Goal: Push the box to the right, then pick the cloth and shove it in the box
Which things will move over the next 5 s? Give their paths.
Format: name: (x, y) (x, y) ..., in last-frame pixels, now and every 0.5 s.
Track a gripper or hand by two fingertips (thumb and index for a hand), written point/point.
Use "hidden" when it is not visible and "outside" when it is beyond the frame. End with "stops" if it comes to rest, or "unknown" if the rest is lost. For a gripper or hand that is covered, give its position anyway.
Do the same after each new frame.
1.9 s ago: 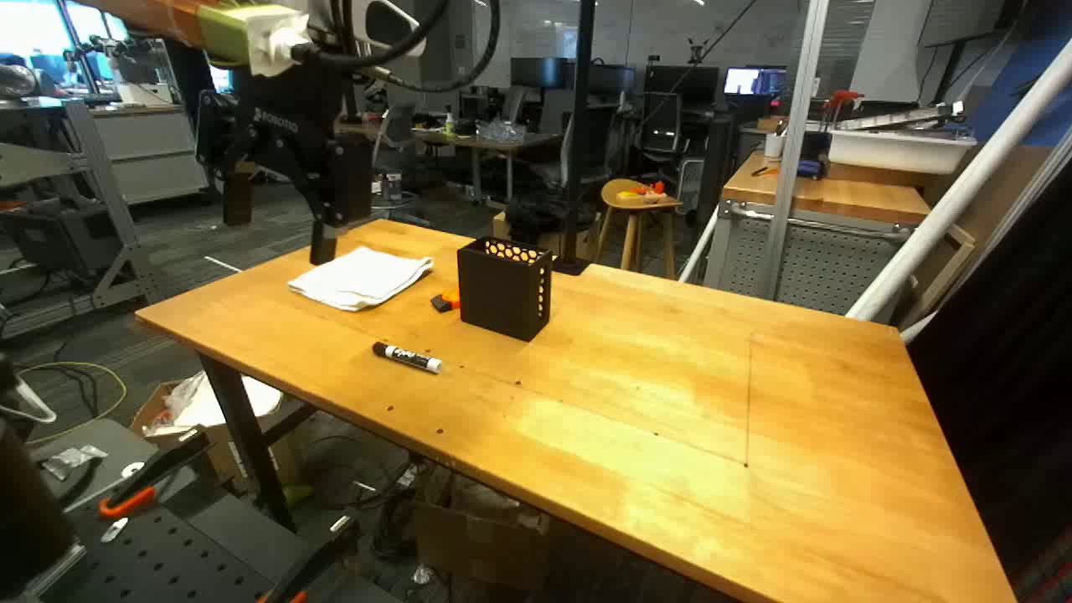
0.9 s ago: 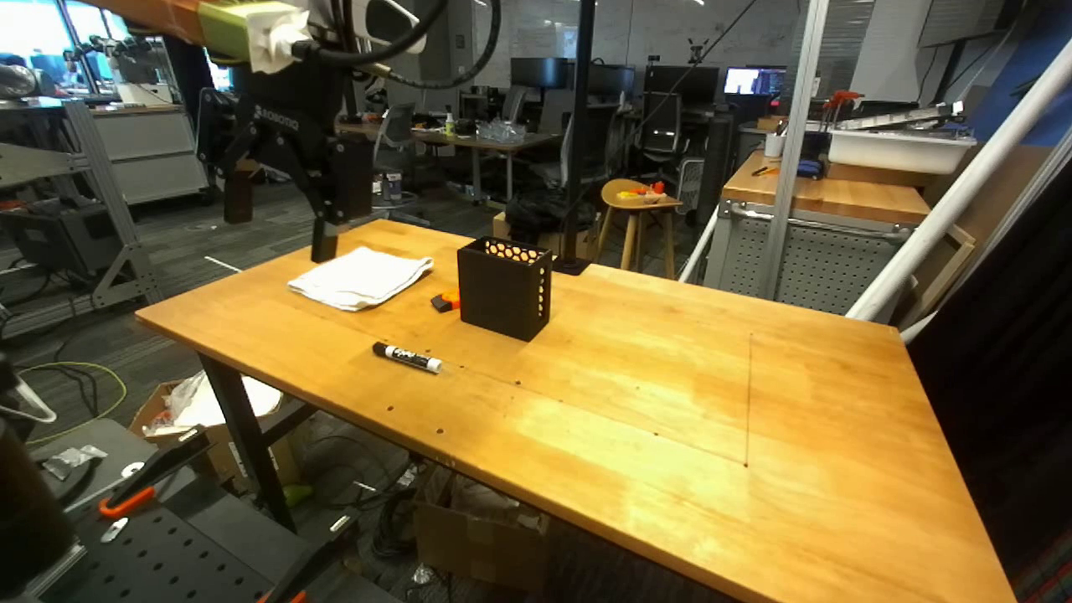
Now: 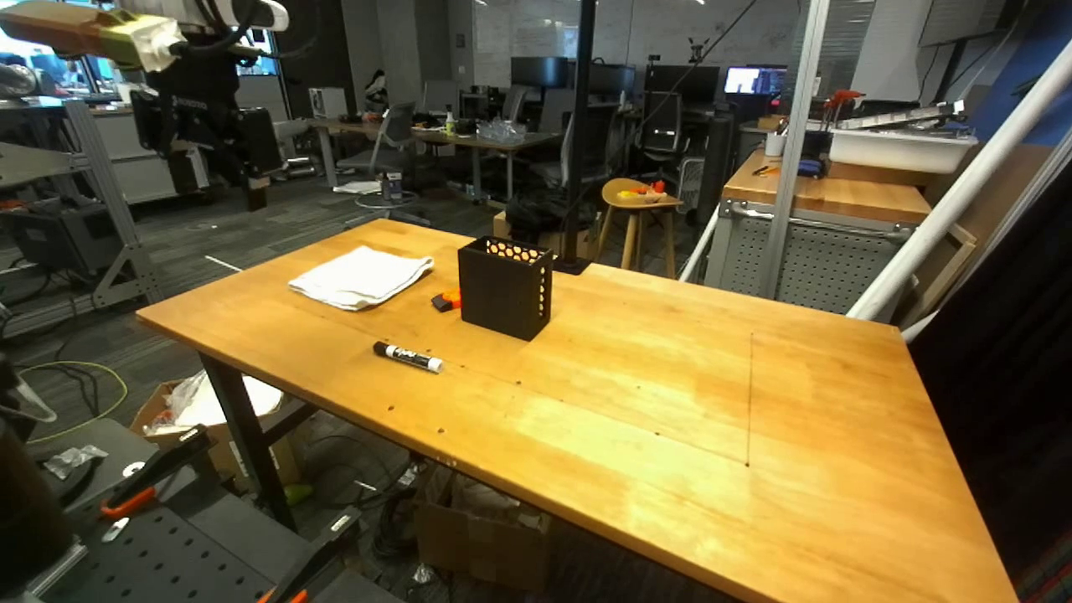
black perforated box: (504, 288) (504, 288) (504, 288) (504, 288) (507, 289) (527, 297) (548, 304) (568, 310) (585, 313) stops
human hand: outside (25, 233)/(77, 231) (72, 251)/(122, 245) (71, 286)/(124, 277) (38, 322)/(103, 312) (33, 337)/(94, 331) (28, 352)/(84, 350) (20, 350)/(70, 351) (0, 280)/(33, 283) (32, 276)/(73, 273) (64, 271)/(112, 263)
gripper: (259, 207)/(195, 192) (294, 202)/(237, 198) (361, 198)/(311, 199) (407, 202)/(360, 204) (437, 231)/(391, 231) (472, 253)/(426, 250) (492, 259)/(445, 256) (522, 284)/(473, 278) (520, 288)/(470, 282) (421, 241)/(371, 240) (353, 217)/(303, 219)

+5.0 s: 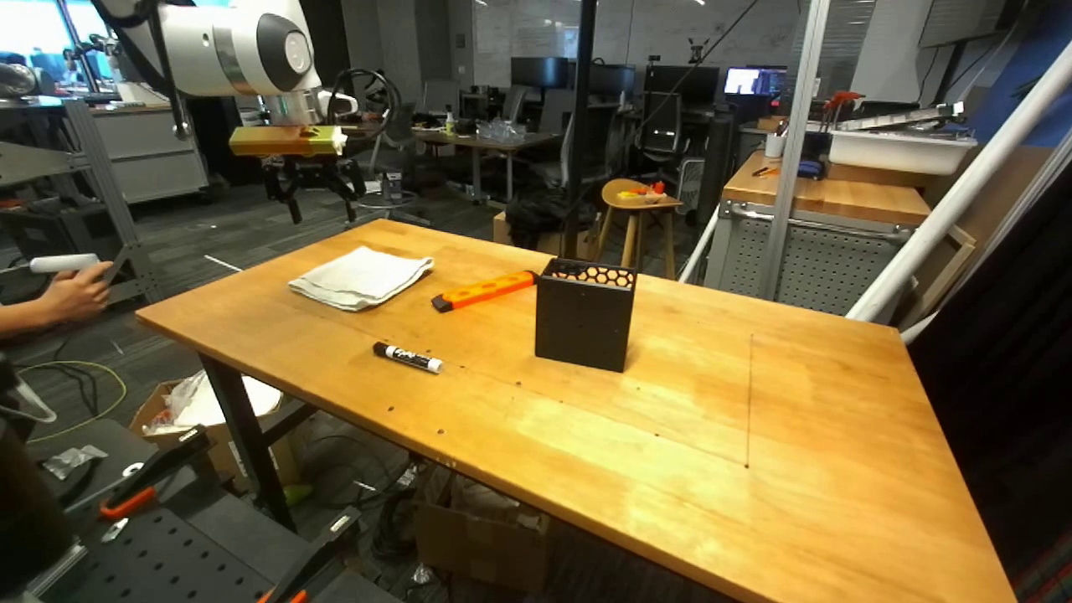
white cloth: (360, 278) (360, 278) (360, 278) (360, 278) (354, 279) (341, 282) (348, 262) (359, 236) (414, 199) (483, 192) (528, 198)
human hand: (64, 271)/(112, 263) (111, 292)/(152, 283) (114, 330)/(147, 330) (90, 350)/(129, 344) (41, 332)/(91, 325) (13, 305)/(65, 301) (7, 267)/(63, 265) (5, 226)/(66, 226) (8, 209)/(70, 211) (43, 228)/(114, 230) (80, 268)/(152, 265)
gripper: (353, 217)/(303, 219) (354, 223)/(306, 226) (377, 240)/(333, 245) (392, 269)/(350, 274) (378, 276)/(350, 279) (350, 277)/(346, 277) (339, 268)/(339, 268) (361, 226)/(361, 226) (422, 185)/(422, 185) (491, 174)/(491, 174) (534, 183)/(534, 183)

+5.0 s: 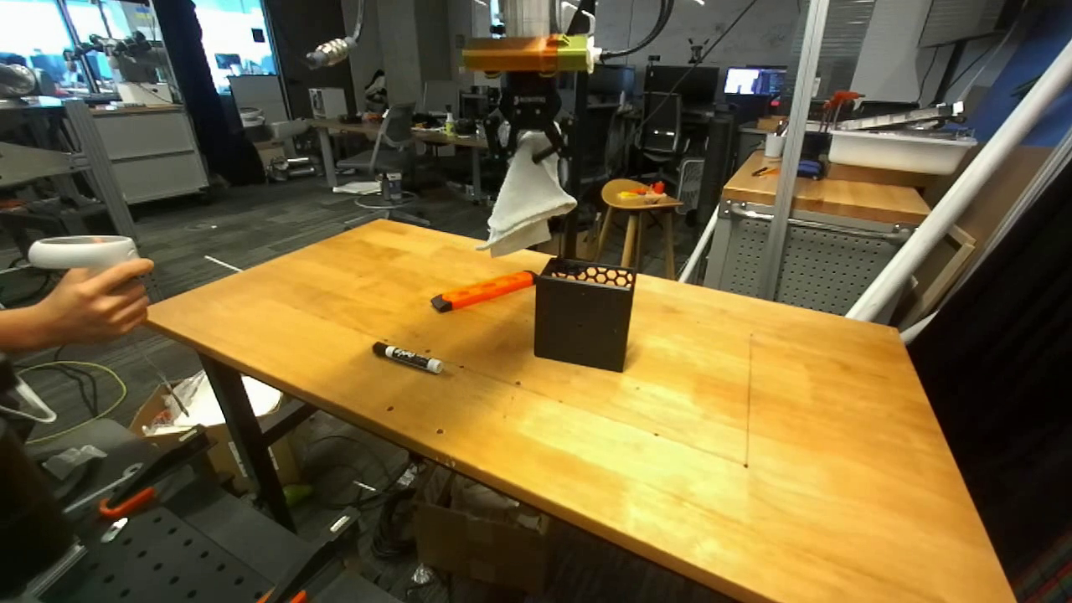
white cloth: (528, 198) (556, 220) (569, 232) (571, 249) (575, 265) stops
human hand: (80, 268)/(152, 265) (76, 296)/(152, 294) (51, 316)/(130, 315) (42, 345)/(126, 343) (40, 360)/(124, 353) (35, 350)/(121, 340) (42, 289)/(123, 279) (40, 243)/(119, 234) outside outside outside
gripper: (534, 183)/(534, 183) (562, 204)/(562, 204) (585, 219)/(585, 219) (576, 239)/(576, 239) (576, 258)/(575, 258) (594, 264)/(561, 257) (606, 250)/(549, 239) (605, 205)/(547, 201) (605, 202)/(547, 198) (595, 211)/(537, 207) (582, 221)/(529, 219)

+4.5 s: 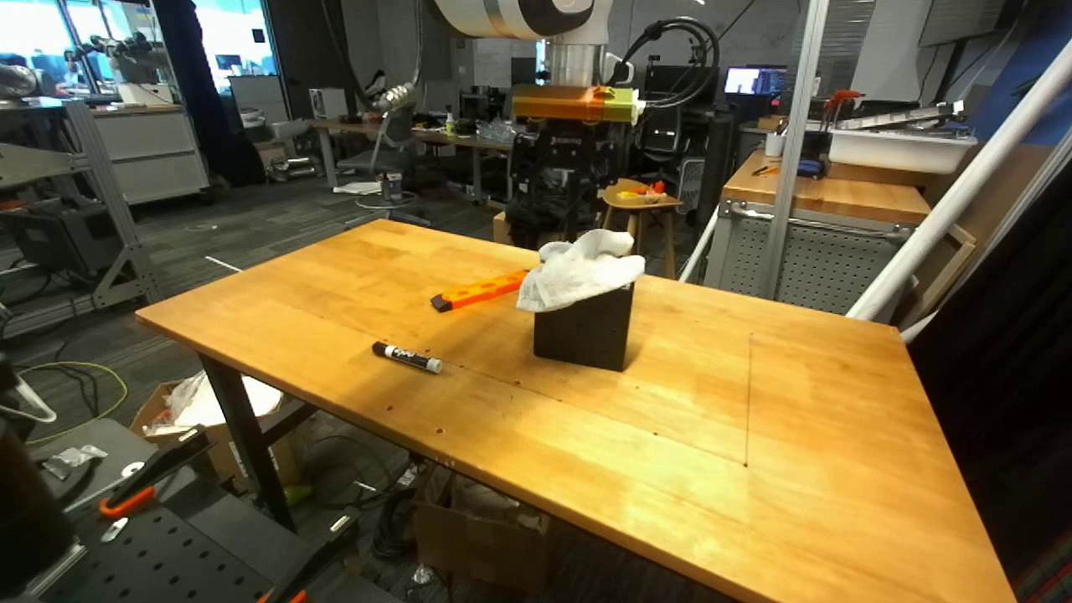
gripper: (592, 212)/(535, 208) (582, 221)/(532, 220) (586, 224)/(567, 224) (620, 227)/(620, 227) (624, 239)/(623, 239) (612, 236)/(611, 236) (604, 254)/(603, 254) (596, 266)/(596, 266) (596, 281)/(596, 281) (605, 298)/(605, 297) (610, 299)/(609, 299)

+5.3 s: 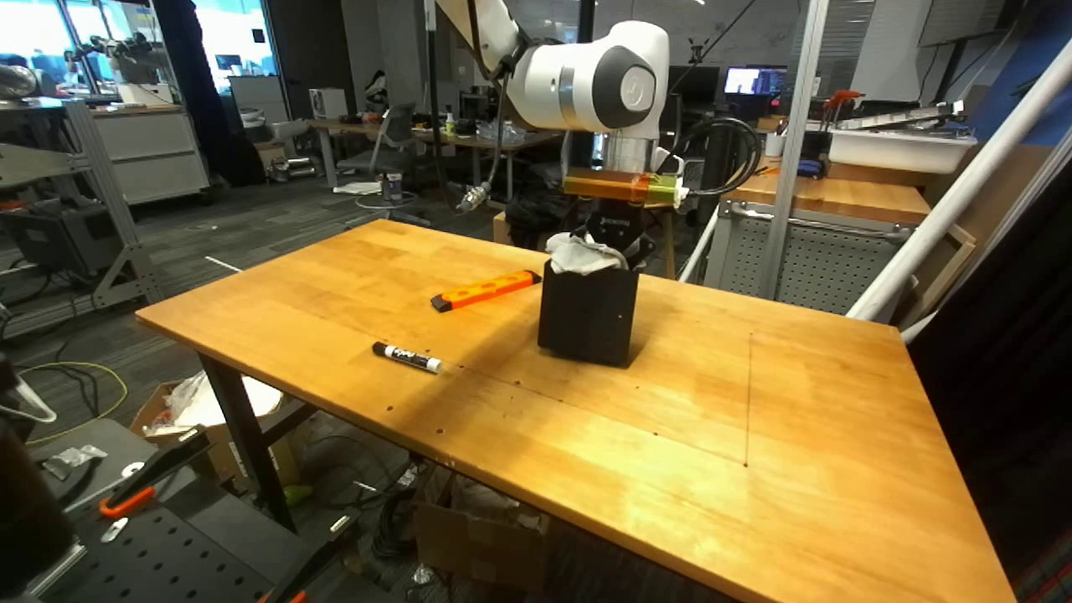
gripper: (607, 297)/(607, 296) (611, 295)/(611, 295) (619, 288)/(618, 288) (624, 279)/(623, 279) (624, 276)/(624, 276) (624, 274)/(623, 274) (622, 257)/(621, 257) (608, 258)/(607, 258) (598, 268)/(598, 268) (594, 268)/(593, 268) (615, 214)/(615, 214)

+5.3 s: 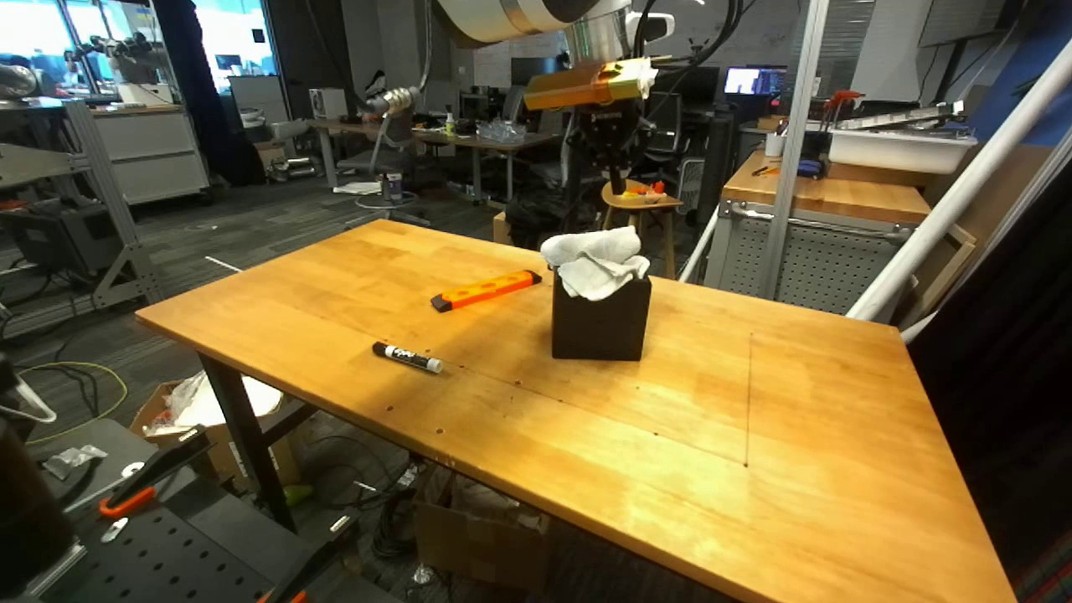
gripper: (622, 193)/(621, 193) (596, 200)/(596, 200) (552, 213)/(552, 213) (581, 242)/(580, 242) (614, 250)/(614, 250) (647, 231)/(646, 231) (657, 244)/(657, 244) (645, 261)/(645, 261) (634, 254)/(633, 254) (631, 246)/(631, 246) (627, 261)/(626, 261)

